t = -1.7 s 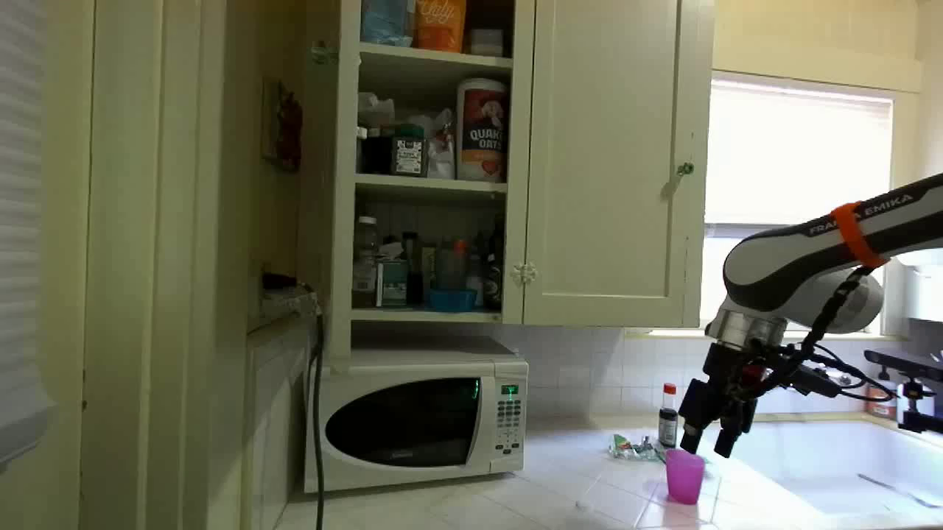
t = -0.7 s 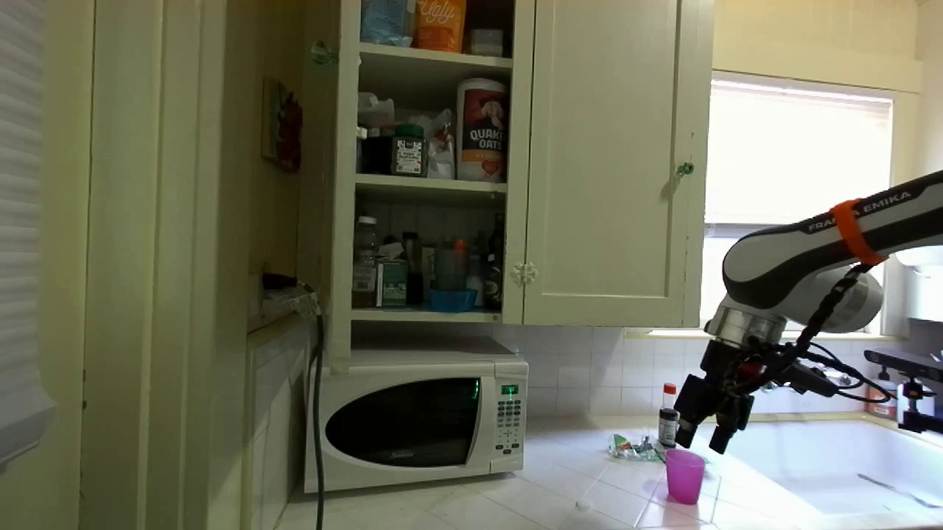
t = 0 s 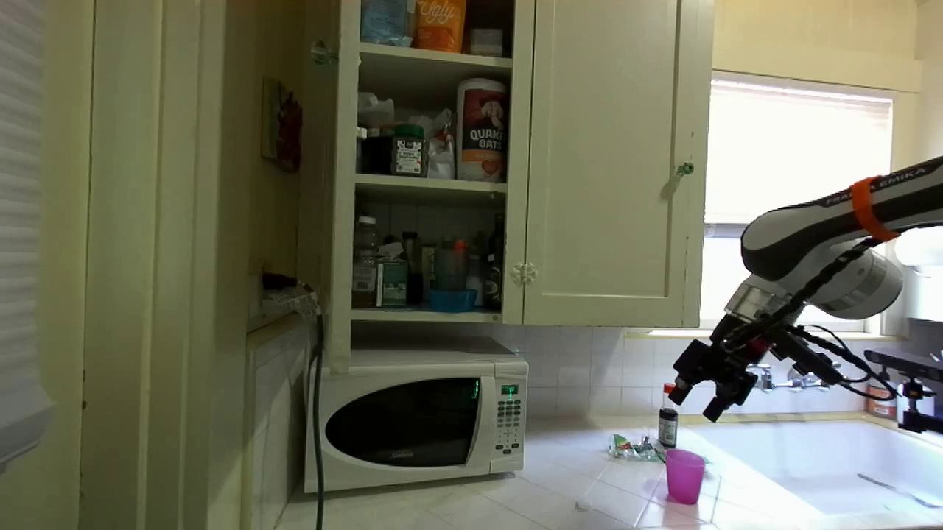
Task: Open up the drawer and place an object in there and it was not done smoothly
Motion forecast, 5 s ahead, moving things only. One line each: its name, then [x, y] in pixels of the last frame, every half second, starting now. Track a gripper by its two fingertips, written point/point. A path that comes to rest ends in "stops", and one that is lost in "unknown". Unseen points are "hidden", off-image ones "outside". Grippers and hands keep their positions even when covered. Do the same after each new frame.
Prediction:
gripper: [707, 419]/[676, 404] [709, 366]/[679, 342] [736, 276]/[707, 249] [736, 194]/[709, 165] [728, 181]/[701, 154] [729, 153]/[699, 130] [740, 179]/[707, 160] [729, 158]/[697, 138] [709, 158]/[680, 137] [701, 164]/[672, 142] [698, 172]/[675, 155]

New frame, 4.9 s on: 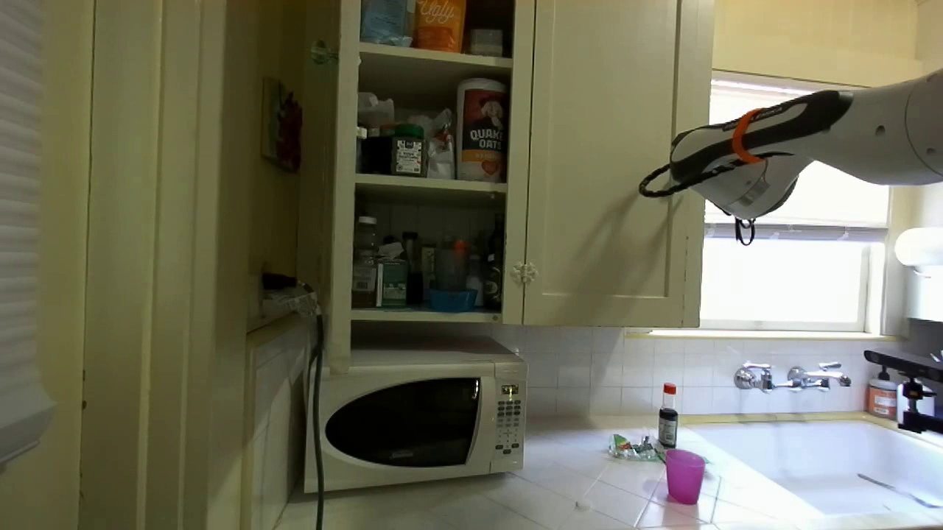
cream cabinet door with green knob: [609, 160] [609, 160] [611, 161] [618, 162] [626, 165] stops
gripper: [701, 173]/[674, 152] [692, 170]/[681, 161] [692, 169]/[682, 162] [709, 163]/[698, 154] [768, 155]/[748, 122] [842, 143]/[826, 100] [807, 166]/[799, 137] [794, 160]/[784, 134] [760, 152]/[747, 123] [742, 158]/[723, 133] [740, 156]/[721, 133]

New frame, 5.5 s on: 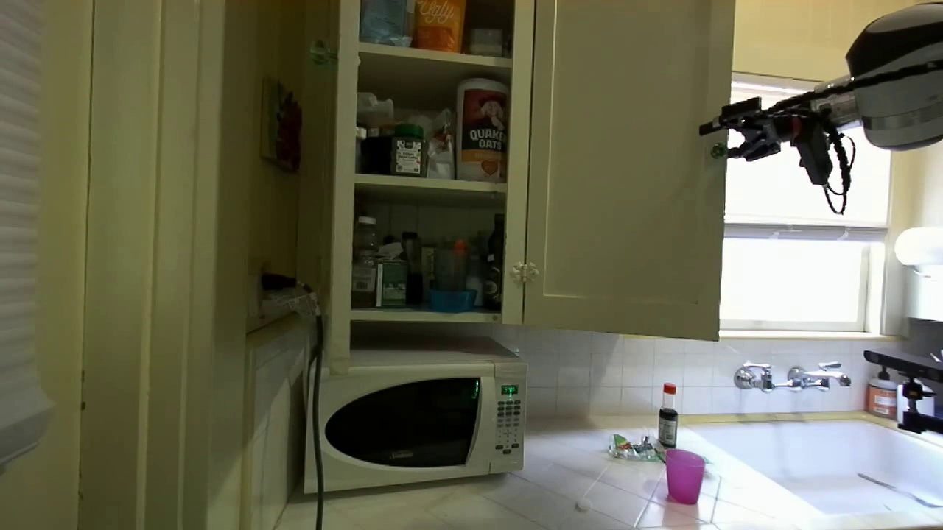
cream cabinet door with green knob: [628, 166] [629, 166] [634, 168] [635, 170] [633, 171] [630, 172] [627, 172] [574, 175] [533, 178] [507, 174] [505, 174]
gripper: [717, 158]/[702, 135] [699, 155]/[686, 132] [716, 146]/[715, 117] [732, 125]/[750, 83] [672, 96]/[696, 41] [664, 91]/[689, 35] [672, 94]/[700, 38] [646, 36]/outside [619, 36]/outside [669, 162]/[668, 135] [679, 233]/[666, 228]

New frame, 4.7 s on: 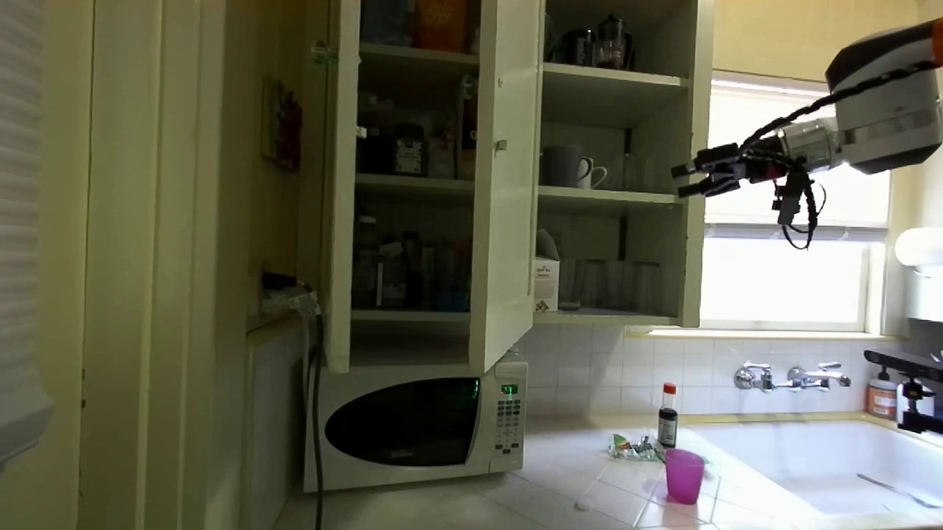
gripper: [677, 194]/[671, 177] [681, 247]/[668, 248] [720, 275]/[709, 282] [727, 286]/[714, 295] [705, 366]/[694, 386] [718, 454]/[706, 474] [704, 449]/[684, 467] [694, 433]/[674, 451] [682, 435]/[663, 454] [687, 453]/[666, 470] [681, 466]/[664, 479]

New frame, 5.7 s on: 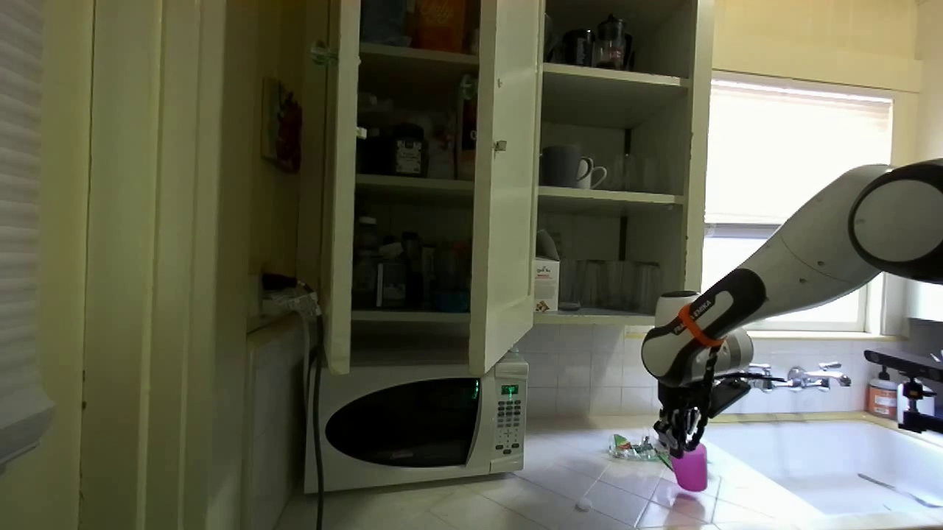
pink plastic cup: [690, 465] [684, 436] [679, 370] [678, 320] [661, 301] [655, 301] [649, 289] [631, 285] [623, 287] [614, 288] [606, 293]
gripper: [676, 455]/[675, 455] [675, 433]/[674, 434] [676, 365]/[676, 366] [683, 317]/[683, 318] [666, 293]/[667, 294] [660, 297]/[661, 298] [660, 276]/[660, 277] [636, 270]/[637, 271] [634, 280]/[635, 280] [621, 279]/[622, 280] [610, 287]/[611, 288]

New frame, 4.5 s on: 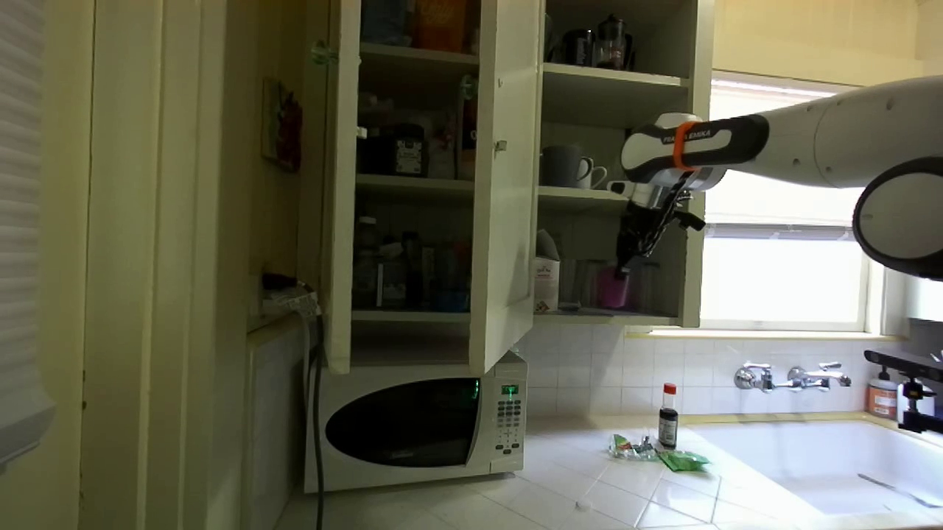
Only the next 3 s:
gripper: [620, 279]/[621, 280] [610, 287]/[610, 288] [606, 283]/[608, 290] [607, 272]/[609, 287] [638, 260]/[632, 279] [654, 255]/[646, 274] [718, 287]/[714, 301]

